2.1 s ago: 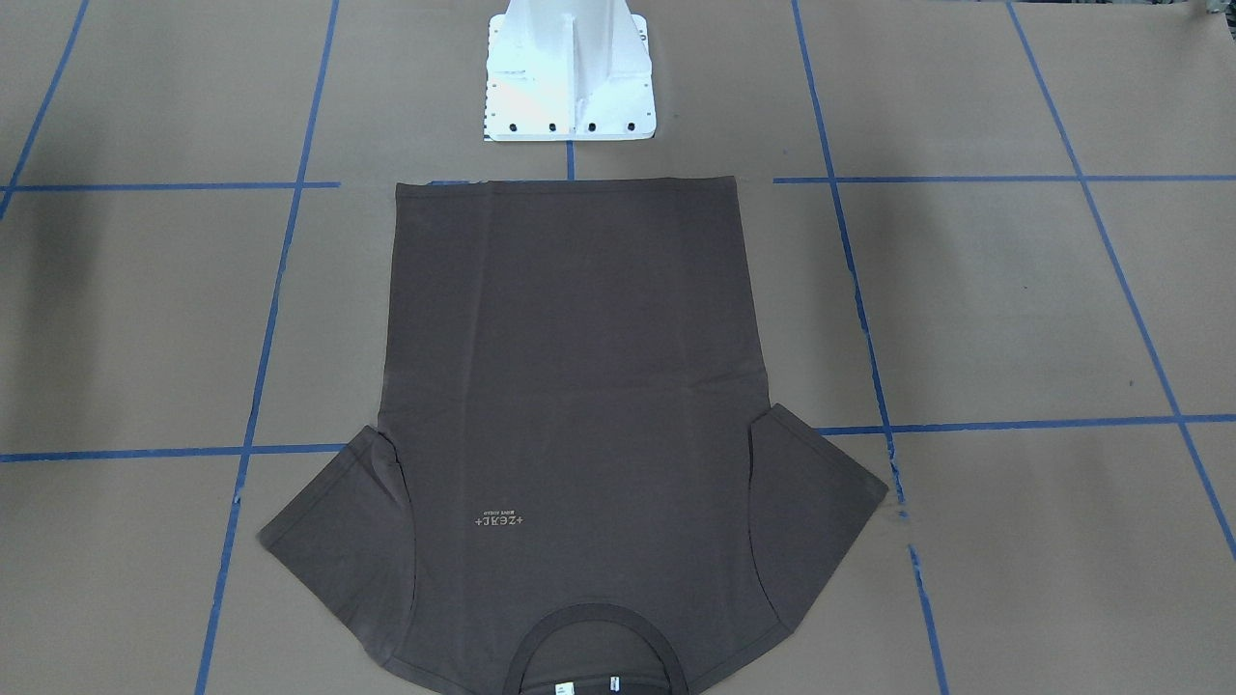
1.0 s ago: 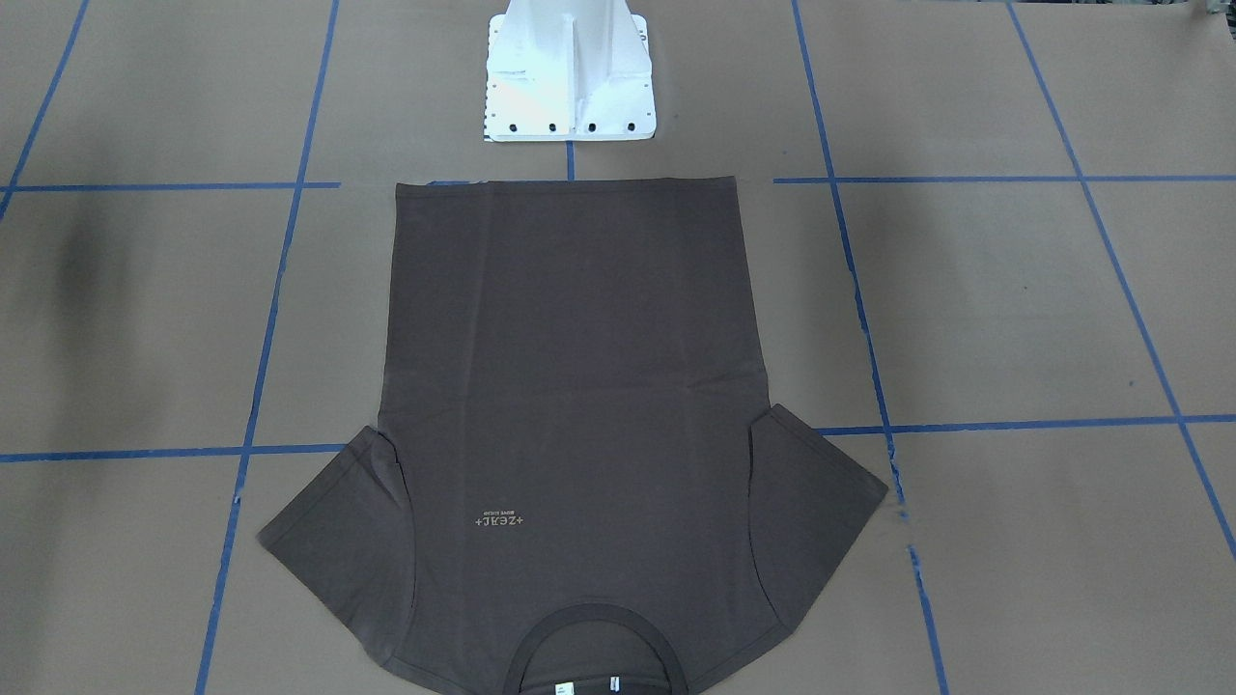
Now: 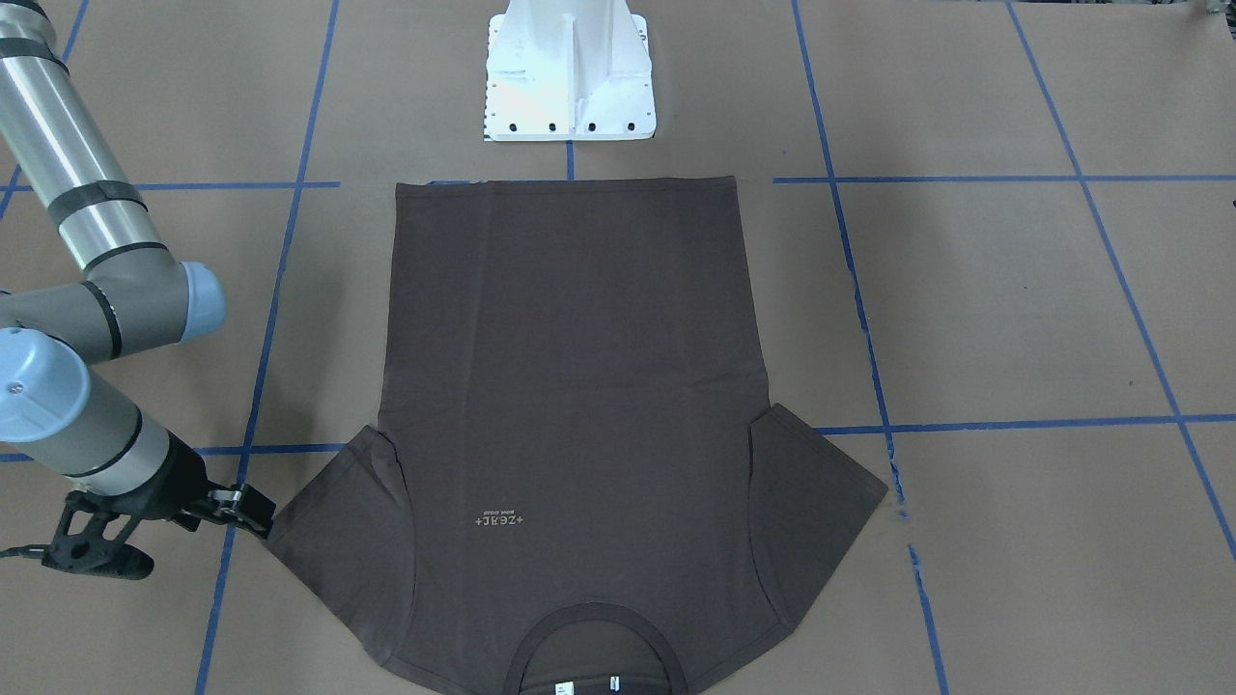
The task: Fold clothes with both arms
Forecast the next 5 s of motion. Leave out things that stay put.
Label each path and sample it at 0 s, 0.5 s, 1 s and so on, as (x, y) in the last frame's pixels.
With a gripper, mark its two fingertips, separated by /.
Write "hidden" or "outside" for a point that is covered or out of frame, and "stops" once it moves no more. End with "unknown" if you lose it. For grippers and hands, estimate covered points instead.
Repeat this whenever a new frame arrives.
robot's left gripper: outside outside outside outside outside outside outside/(1234, 202) outside/(1228, 219) (1172, 324)/(1100, 296) (995, 386)/(933, 374) (907, 468)/(842, 471)
robot's right gripper: (265, 530)/(199, 524) (286, 540)/(228, 533) (290, 539)/(246, 535) (283, 540)/(278, 539) (319, 545)/(318, 545) (424, 535)/(423, 535) (456, 537)/(455, 537) (466, 541)/(445, 538) (455, 453)/(393, 443) (411, 373)/(352, 368) (399, 355)/(342, 350)

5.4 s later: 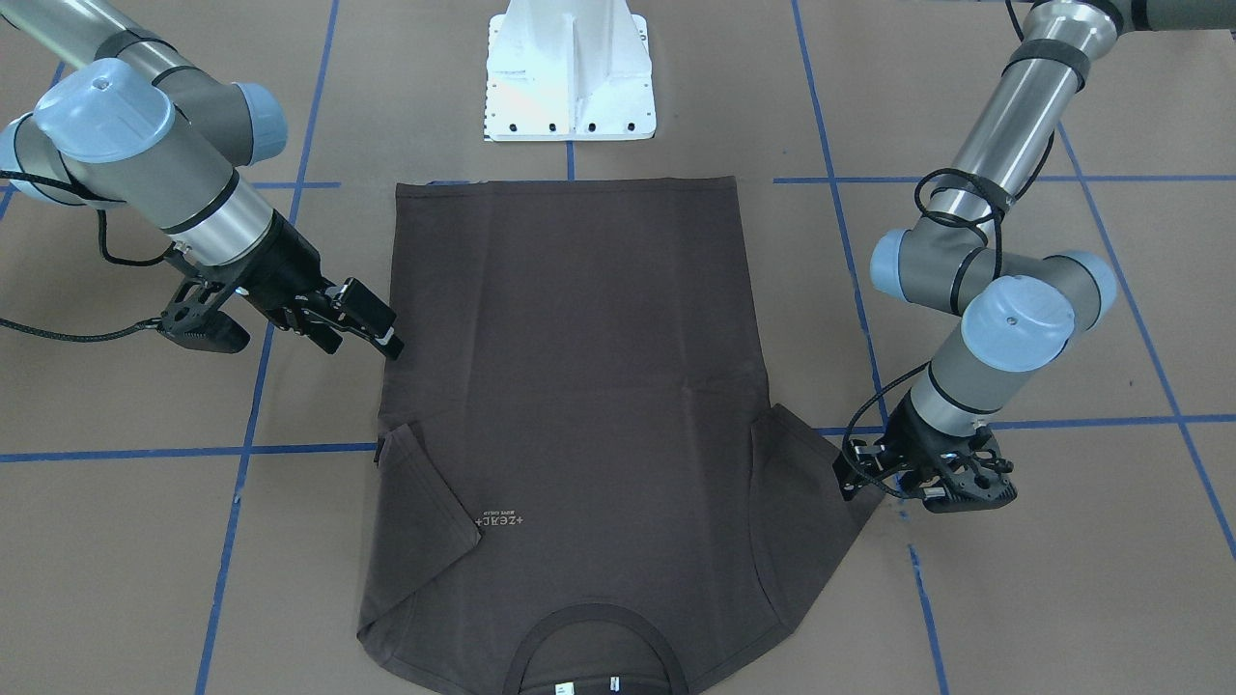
robot's left gripper: (901, 491)/(844, 494) (899, 494)/(851, 498) (881, 496)/(861, 498) (840, 504)/(838, 504) (773, 504)/(772, 505) (738, 499)/(737, 499) (726, 508)/(725, 508) (720, 508)/(718, 508) (732, 434)/(682, 434) (737, 393)/(688, 389) (737, 389)/(689, 386)
robot's right gripper: (398, 355)/(341, 350) (398, 354)/(341, 350) (399, 354)/(342, 350) (399, 354)/(342, 350) (397, 356)/(340, 351) (397, 358)/(340, 352) (398, 358)/(342, 352) (401, 358)/(345, 351) (449, 336)/(396, 326) (472, 253)/(421, 236) (425, 204)/(383, 182)

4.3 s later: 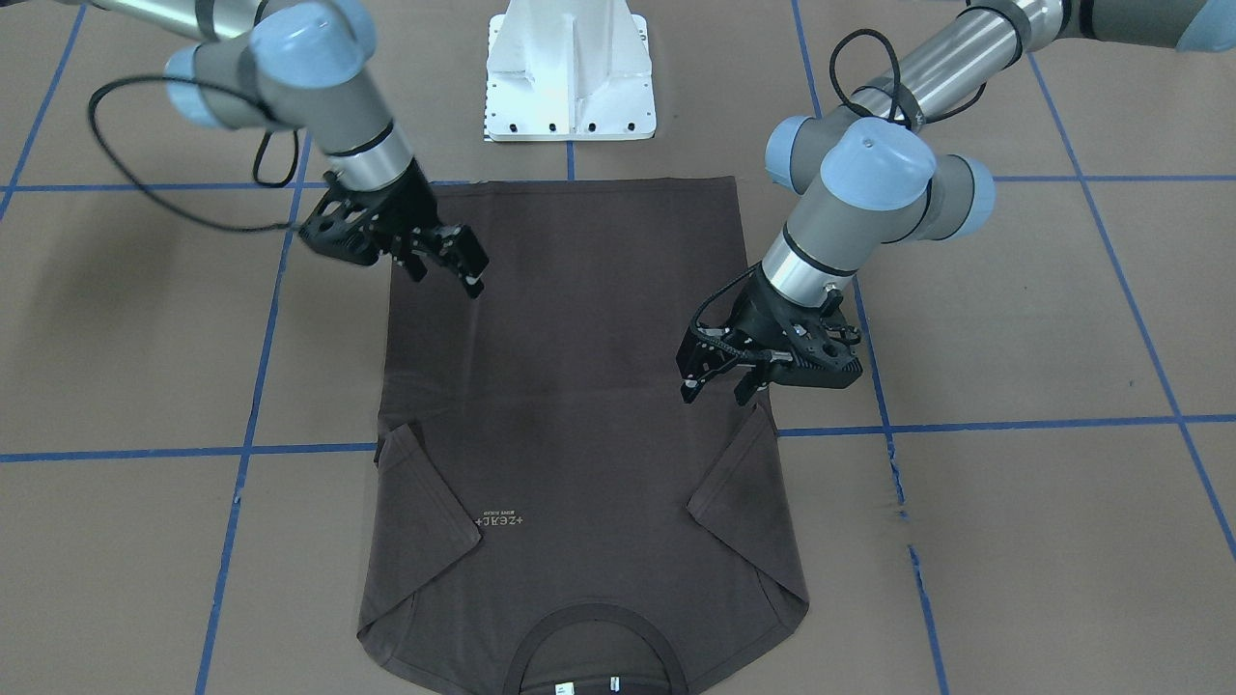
robot's left gripper: (735, 402)/(686, 399) (738, 390)/(689, 387) (736, 388)/(688, 385) (737, 388)/(689, 384) (738, 389)/(691, 385) (743, 389)/(695, 386) (724, 320)/(681, 319) (728, 199)/(692, 202) (749, 177)/(715, 184) (744, 177)/(713, 185) (738, 182)/(711, 190)
robot's right gripper: (475, 295)/(423, 281) (447, 224)/(402, 204) (416, 196)/(377, 173) (416, 195)/(381, 174) (414, 194)/(387, 178) (405, 189)/(405, 189) (414, 182)/(414, 182) stops

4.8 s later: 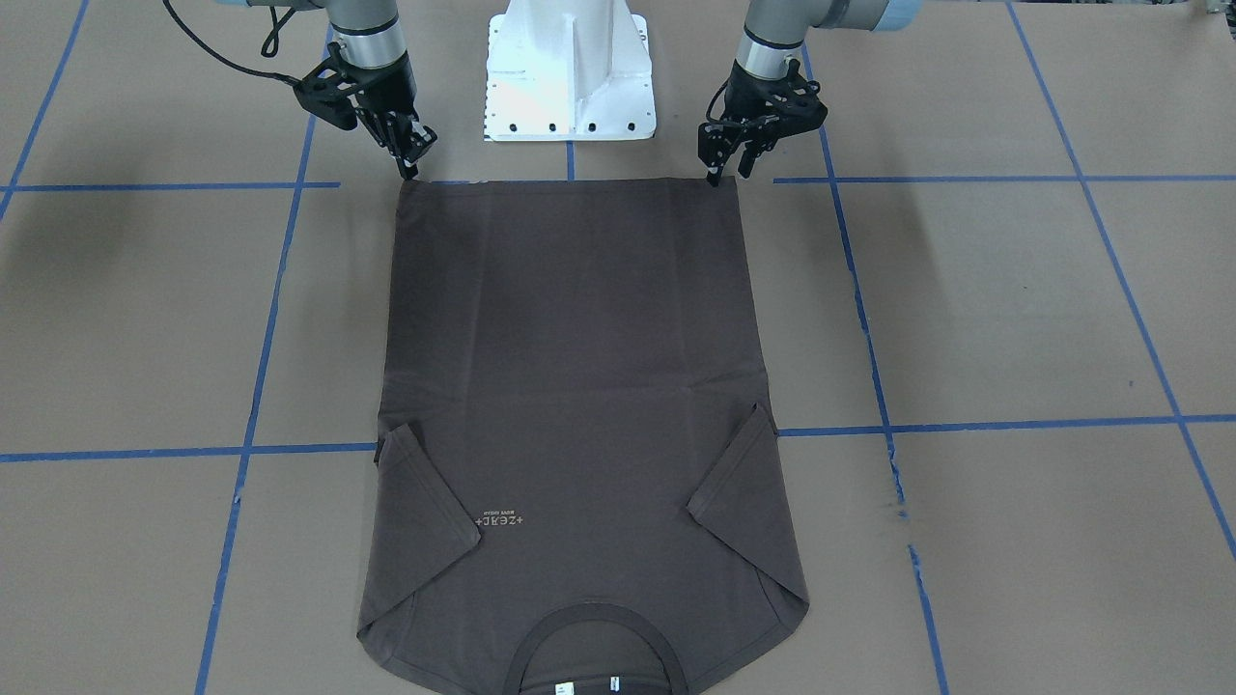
dark brown T-shirt: (577, 452) (577, 452) (577, 452) (577, 425) (578, 389) (581, 410) (584, 435) (585, 460) (587, 466) stops
robot's left gripper: (738, 181)/(710, 188) (737, 185)/(716, 191) (724, 184)/(723, 184) (714, 139)/(713, 139) (708, 105)/(707, 105) (703, 142)/(702, 142) (727, 278)/(726, 278) (781, 405)/(780, 405) (791, 468)/(790, 468) (802, 496)/(801, 496) (809, 500)/(808, 501)
robot's right gripper: (411, 179)/(411, 179) (412, 179)/(412, 179) (412, 179)/(412, 179) (407, 157)/(407, 157) (402, 114)/(402, 114) (407, 163)/(407, 163) (401, 285)/(401, 285) (385, 430)/(385, 430) (381, 531)/(381, 531) (373, 550)/(373, 550) (378, 549)/(378, 549)

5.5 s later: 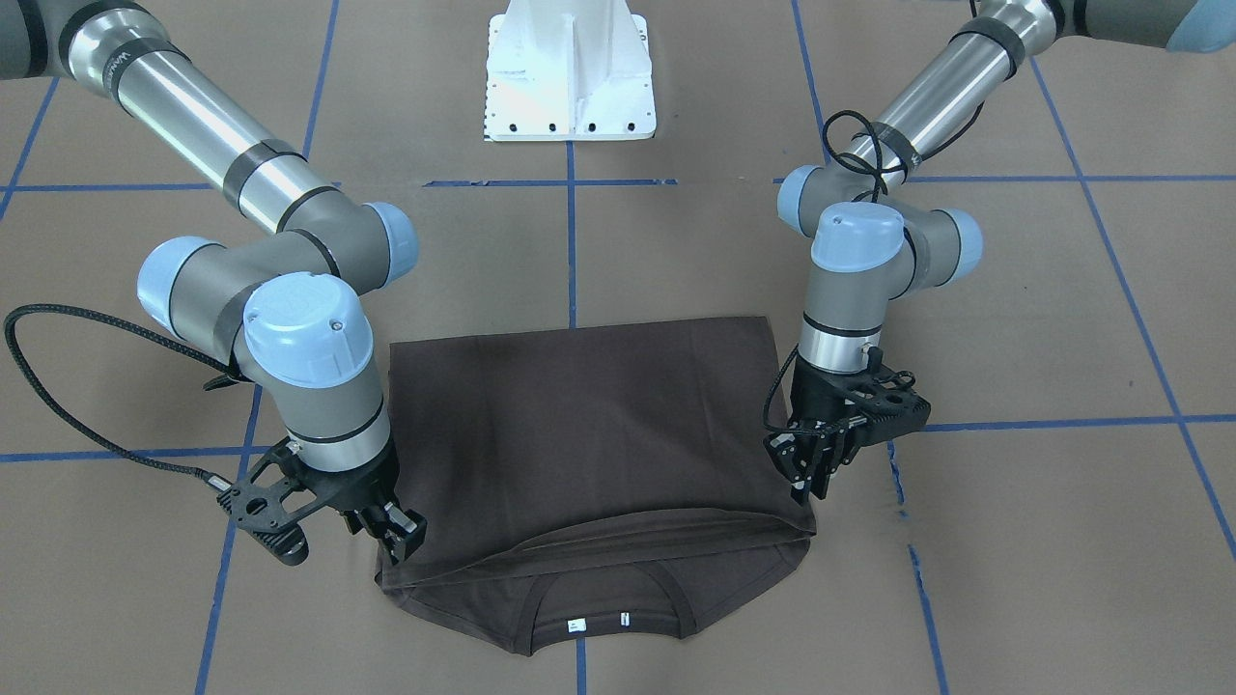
dark brown T-shirt: (589, 475) (589, 475) (589, 475) (589, 475) (589, 475) (589, 475) (588, 472) (547, 401) (506, 329) (485, 291) (485, 291)
robot's left gripper: (812, 498)/(800, 502) (790, 489)/(769, 494) (775, 487)/(756, 489) (778, 489)/(758, 491) (778, 489)/(758, 490) (777, 488)/(757, 489) (779, 489)/(759, 491) (768, 478)/(747, 479) (741, 374)/(723, 371) (739, 301)/(722, 298) (734, 275)/(710, 276)
robot's right gripper: (394, 556)/(364, 533) (386, 485)/(347, 458) (387, 395)/(352, 371) (412, 364)/(381, 339) (414, 364)/(384, 340) (409, 363)/(390, 348) (401, 348)/(400, 347) (387, 249)/(386, 248) (400, 102)/(399, 101) (414, 108)/(386, 90) (393, 168)/(349, 135)

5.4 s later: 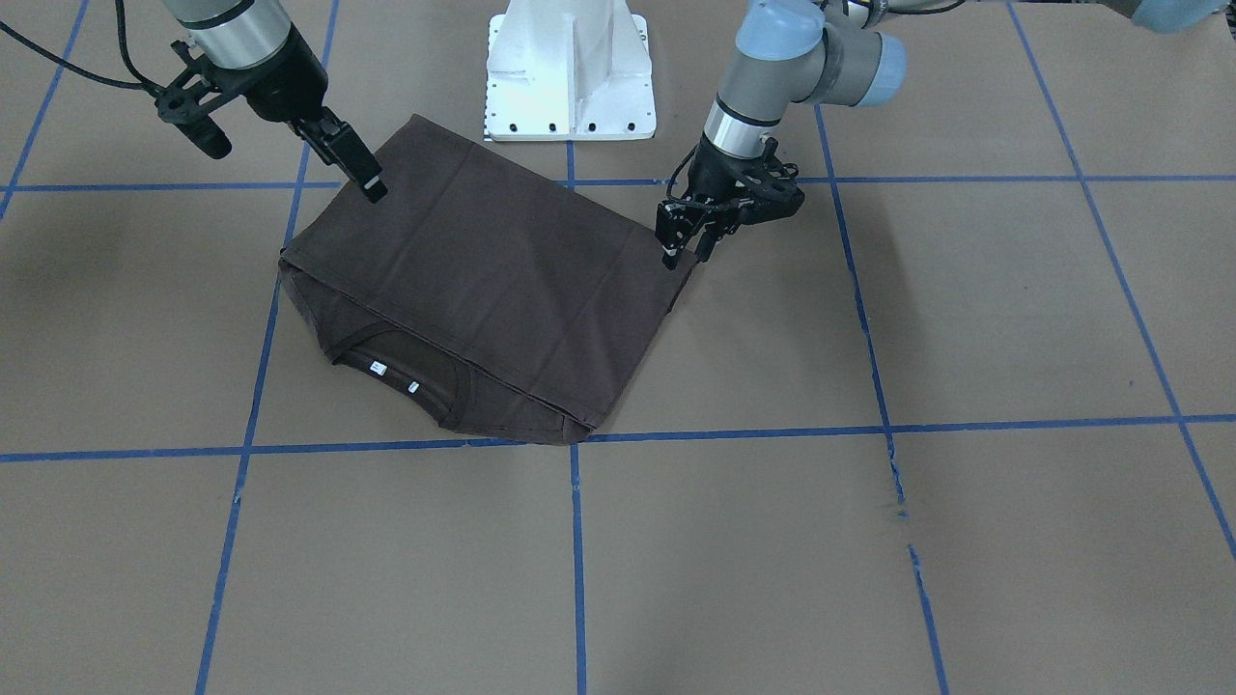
dark brown T-shirt: (485, 291) (485, 291) (485, 291) (485, 291) (485, 291) (491, 295) (525, 314) (561, 343) (605, 407) stops
robot's left gripper: (698, 263)/(669, 269) (705, 252)/(673, 263) (699, 246)/(669, 256) (698, 251)/(673, 260) (699, 260)/(681, 266) (699, 268)/(688, 272) (711, 287)/(710, 288) (762, 405)/(761, 405) (772, 547)/(770, 548) (765, 521)/(729, 531) (776, 414)/(717, 415)
robot's right gripper: (380, 197)/(337, 163) (386, 211)/(344, 176) (385, 214)/(343, 178) (382, 216)/(340, 180) (379, 217)/(338, 181) (377, 222)/(336, 185) (378, 226)/(337, 189) (383, 223)/(341, 186) (384, 231)/(343, 195) (445, 245)/(400, 213) (500, 256)/(452, 228)

